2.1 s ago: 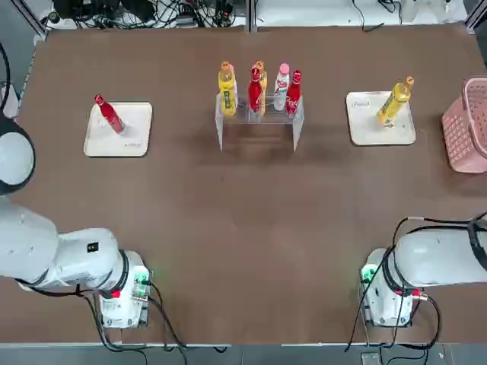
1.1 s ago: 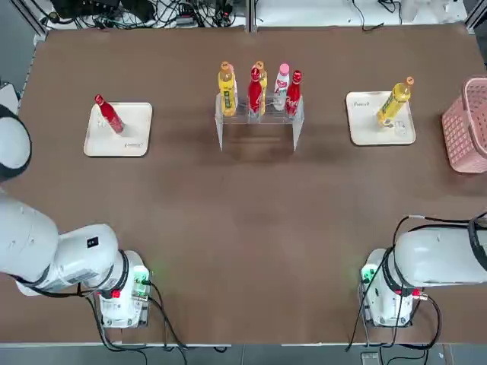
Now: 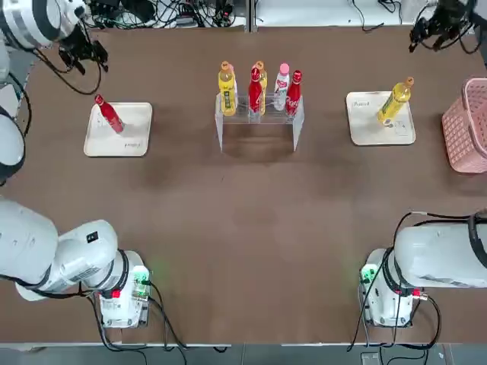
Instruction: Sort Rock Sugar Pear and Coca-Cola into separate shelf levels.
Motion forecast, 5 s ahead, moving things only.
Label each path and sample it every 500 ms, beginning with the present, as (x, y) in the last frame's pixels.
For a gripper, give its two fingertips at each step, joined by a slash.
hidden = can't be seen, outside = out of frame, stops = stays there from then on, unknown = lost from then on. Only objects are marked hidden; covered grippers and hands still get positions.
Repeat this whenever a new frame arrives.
red Coca-Cola bottle: (110, 116) (110, 116) (110, 116) (110, 116) (110, 115) (109, 96) (140, 77) (170, 62) (197, 64) (218, 73) (221, 82)
yellow pear drink bottle: (395, 103) (395, 103) (395, 103) (395, 103) (395, 103) (395, 103) (393, 101) (391, 95) (385, 67) (363, 36) (326, 41)
left gripper: (83, 74)/(107, 71) (88, 88)/(109, 85) (93, 102)/(111, 100) (97, 105)/(107, 103) (97, 104)/(105, 101) (94, 81)/(103, 78) (126, 58)/(137, 56) (156, 39)/(169, 37) (181, 40)/(195, 37) (205, 51)/(217, 48) (210, 63)/(222, 61)
right gripper: (411, 52)/(436, 50) (406, 67)/(429, 65) (401, 83)/(422, 81) (399, 88)/(416, 86) (402, 90)/(412, 89) (403, 90)/(412, 89) (402, 88)/(412, 88) (401, 81)/(410, 81) (396, 49)/(406, 48) (374, 13)/(384, 12) (331, 19)/(342, 18)

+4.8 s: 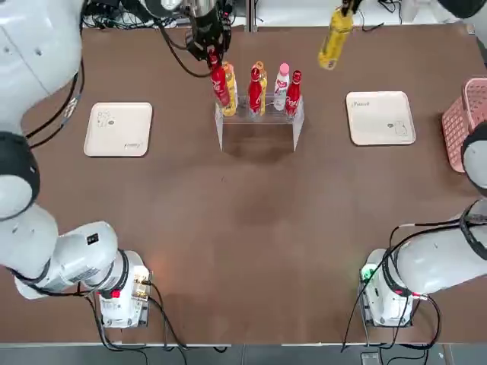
red Coca-Cola bottle: (220, 81) (223, 85) (224, 88) (226, 91) (227, 93) (229, 95) stops
yellow pear drink bottle: (336, 36) (310, 47) (305, 52) (300, 57) (295, 64) (291, 73) (287, 80) (286, 82) (284, 87) stops
left gripper: (208, 61)/(221, 59) (213, 65)/(224, 64) (215, 69)/(226, 67) (217, 72)/(228, 70) (217, 74)/(231, 72) (217, 76)/(234, 74) (213, 70)/(235, 67) (199, 43)/(228, 35) outside outside outside
right gripper: (344, 14)/(355, 13) (313, 27)/(323, 25) (307, 32)/(317, 31) (301, 38)/(311, 36) (296, 46)/(305, 45) (291, 56)/(301, 54) (288, 64)/(297, 63) (287, 67)/(297, 66) (286, 73)/(296, 71) (287, 67)/(297, 69) (288, 62)/(303, 64)

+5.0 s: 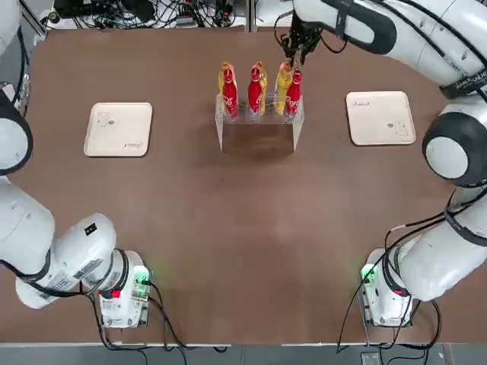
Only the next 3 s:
right gripper: (288, 62)/(303, 64) (341, 42)/(359, 42) (393, 22)/(415, 19) (425, 10)/(449, 6) outside outside outside

